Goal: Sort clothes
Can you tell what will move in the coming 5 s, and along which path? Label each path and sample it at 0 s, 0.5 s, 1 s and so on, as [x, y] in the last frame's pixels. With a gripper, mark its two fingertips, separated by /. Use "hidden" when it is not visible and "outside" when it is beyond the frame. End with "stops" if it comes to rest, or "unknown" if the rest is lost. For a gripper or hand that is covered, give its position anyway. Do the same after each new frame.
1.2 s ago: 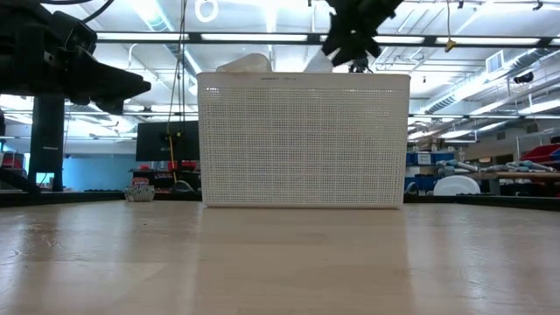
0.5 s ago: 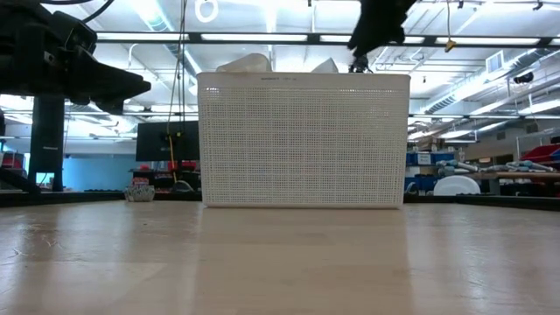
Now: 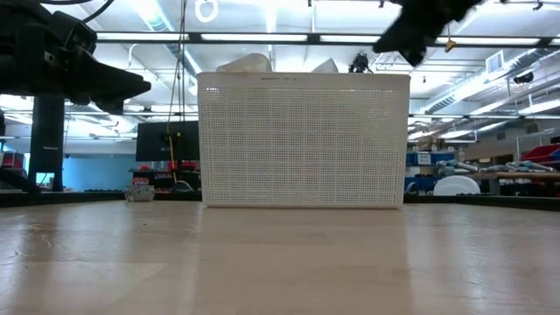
robot's right gripper: [374, 50]/[374, 50] [411, 96]/[411, 96] [428, 142]/[428, 142] [437, 147]/[437, 147] [445, 138]/[445, 138] [451, 122]/[451, 123] [445, 106]/[444, 108] stops

